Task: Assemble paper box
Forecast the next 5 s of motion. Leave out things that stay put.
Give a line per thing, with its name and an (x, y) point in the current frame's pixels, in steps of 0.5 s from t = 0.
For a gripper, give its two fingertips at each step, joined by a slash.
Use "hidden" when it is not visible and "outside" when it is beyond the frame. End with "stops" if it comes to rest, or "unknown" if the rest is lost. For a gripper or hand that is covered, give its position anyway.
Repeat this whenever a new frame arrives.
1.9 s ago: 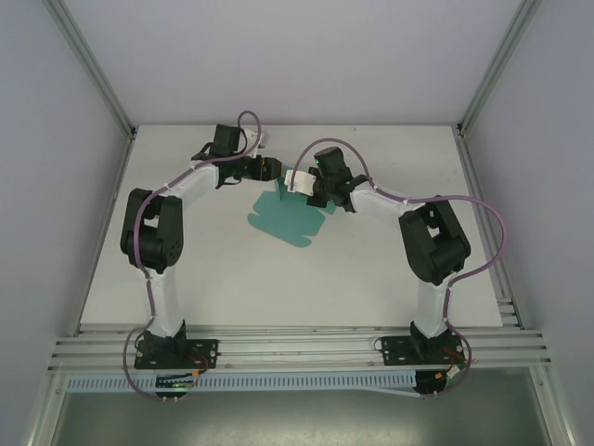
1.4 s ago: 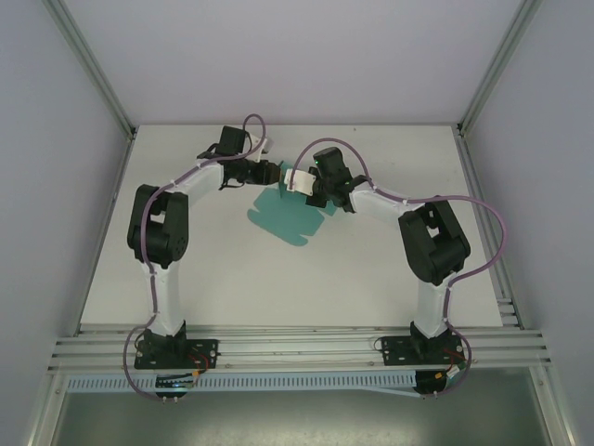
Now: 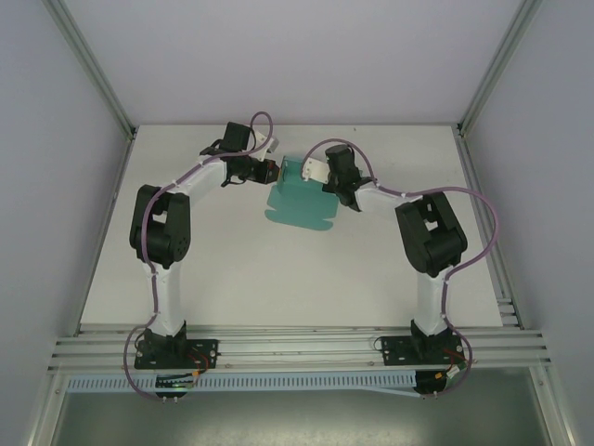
teal paper box: (305, 193) (310, 208) (307, 216) (302, 217) (301, 216) (302, 216) (303, 217) (303, 218) (305, 216) (308, 212) (310, 211)
robot's left gripper: (280, 173)/(280, 173) (272, 194)/(272, 194) (269, 198)/(269, 198) (255, 192)/(274, 195) (224, 195)/(244, 191) (268, 205)/(278, 207) (272, 204)/(282, 207) (273, 208)/(282, 212) (275, 192)/(287, 198) (288, 192)/(288, 192) (289, 190)/(292, 191)
robot's right gripper: (327, 167)/(330, 159) (326, 176)/(328, 165) (326, 180)/(327, 178) (327, 183)/(327, 183) (321, 183)/(321, 183) (322, 184)/(322, 184) (321, 186)/(321, 186) (321, 189)/(321, 189) (324, 189)/(324, 188) (330, 187)/(330, 186) (332, 188)/(332, 188)

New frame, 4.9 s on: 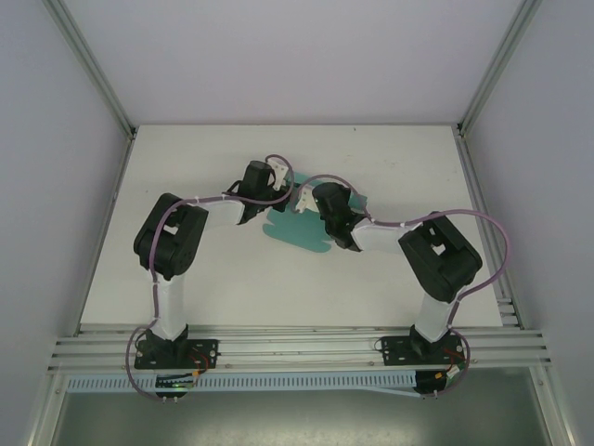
teal paper box: (310, 210) (308, 213) (303, 214) (300, 210) (301, 207) (298, 201) (293, 198) (303, 201) (302, 209) (304, 208) (305, 205)
robot's left gripper: (289, 188)/(289, 188) (284, 195)/(291, 200) (264, 194)/(274, 199) (271, 188)/(280, 193) (276, 183)/(285, 187) (284, 178)/(289, 180) (281, 173)/(285, 174) (282, 184)/(282, 184) (279, 194)/(279, 194) (281, 192)/(281, 192) (283, 189)/(286, 190)
robot's right gripper: (331, 186)/(331, 186) (329, 188)/(329, 187) (321, 186)/(321, 186) (318, 182)/(318, 182) (321, 178)/(321, 178) (326, 176)/(326, 176) (318, 196)/(322, 183) (320, 180)/(333, 161) (314, 190)/(322, 166) (312, 178)/(312, 178) (315, 180)/(315, 179)

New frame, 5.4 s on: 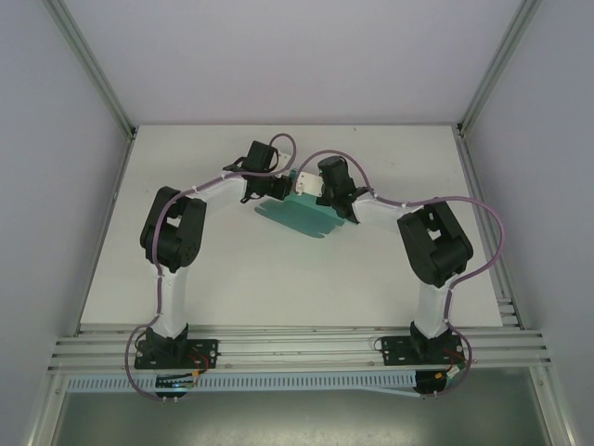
teal paper box: (305, 203) (301, 209) (297, 215) (292, 218) (286, 220) (284, 220) (285, 219) (283, 218) (280, 218) stops
robot's left gripper: (288, 185)/(288, 185) (280, 189)/(286, 191) (280, 189)/(282, 190) (273, 189)/(275, 189) (269, 194)/(275, 195) (263, 194)/(274, 195) (268, 191)/(274, 192) (268, 190)/(270, 190) (263, 195)/(265, 195) (258, 193)/(267, 194) (268, 194)/(268, 194)
robot's right gripper: (318, 177)/(319, 177) (309, 181)/(309, 181) (305, 182)/(305, 182) (301, 181)/(301, 181) (298, 183)/(298, 183) stops

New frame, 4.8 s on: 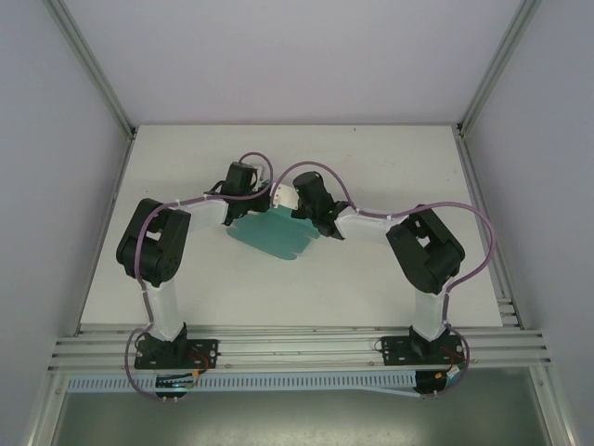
teal paper box: (277, 219) (276, 215) (275, 211) (275, 207) (277, 204) (280, 200) (281, 198) (279, 196) (276, 195) (275, 199) (277, 202)
robot's left gripper: (258, 193)/(268, 194) (268, 192)/(268, 192) (252, 186)/(253, 186) (252, 183)/(253, 183) (252, 184)/(253, 184) (260, 184)/(261, 184) (263, 173)/(264, 173) (263, 171)/(264, 172) (256, 169)/(257, 169) (257, 169)/(258, 169) (259, 177)/(260, 178)
robot's right gripper: (294, 187)/(294, 187) (295, 186)/(298, 179) (304, 162)/(327, 141) (312, 164)/(337, 148) (292, 166)/(319, 153) (308, 176)/(343, 168) (336, 203)/(371, 198) (328, 194)/(361, 188) (322, 192)/(355, 184) (324, 192)/(358, 190) (318, 190)/(350, 182)

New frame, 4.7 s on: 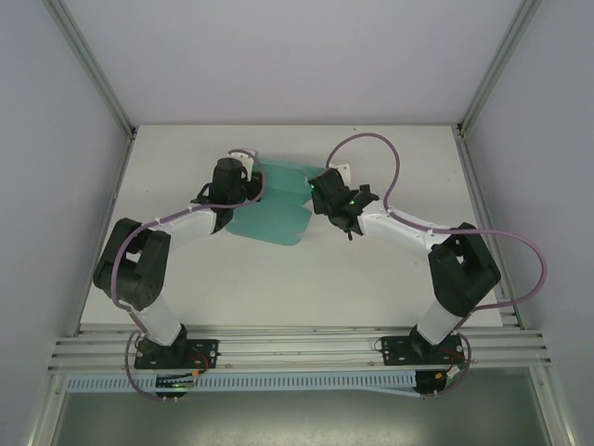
teal paper box: (275, 200) (278, 203) (281, 206) (285, 207) (282, 208) (274, 210) (271, 209) (270, 216) (272, 219) (275, 216) (277, 213)
robot's left gripper: (257, 172)/(258, 172) (262, 178)/(263, 178) (263, 180)/(264, 181) (267, 182)/(268, 182) (267, 181)/(268, 182) (265, 181)/(266, 181) (262, 181)/(263, 181) (258, 188)/(259, 188) (259, 195)/(260, 195) stops
robot's right gripper: (323, 194)/(356, 189) (313, 191)/(344, 184) (311, 190)/(344, 184) (371, 180)/(406, 186) (348, 197)/(376, 198) (311, 208)/(332, 200) (298, 205)/(314, 196) (294, 209)/(310, 201) (292, 218)/(304, 210) (289, 211)/(302, 206) (291, 204)/(304, 200)

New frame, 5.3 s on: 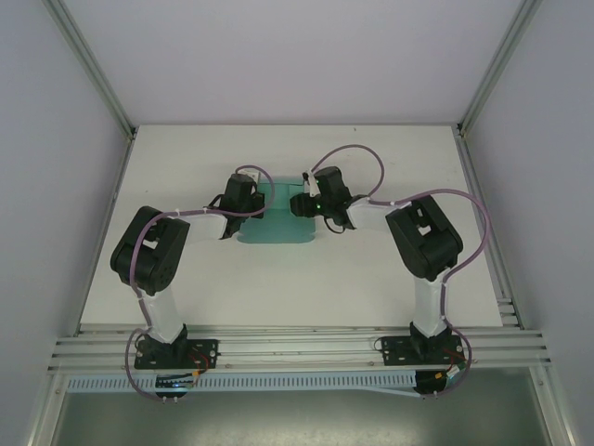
teal paper box: (278, 211) (289, 212) (296, 212) (301, 213) (292, 213) (287, 214) (287, 216) (298, 212) (298, 201) (298, 198) (299, 196)
robot's left gripper: (256, 194)/(257, 194) (260, 193)/(262, 194) (269, 194)/(270, 194) (273, 195)/(274, 195) (268, 195)/(269, 195) (263, 195)/(264, 195) (265, 196)/(266, 196) (270, 196)/(271, 197) (270, 186)/(271, 186) stops
robot's right gripper: (292, 201)/(303, 198) (308, 195)/(308, 195) (321, 194)/(322, 194) (327, 195)/(328, 195) (313, 195)/(331, 193) (309, 190)/(332, 184) (304, 201)/(320, 195) (319, 194)/(319, 194) (323, 182)/(324, 182) (325, 177)/(326, 177) (323, 176)/(324, 176)

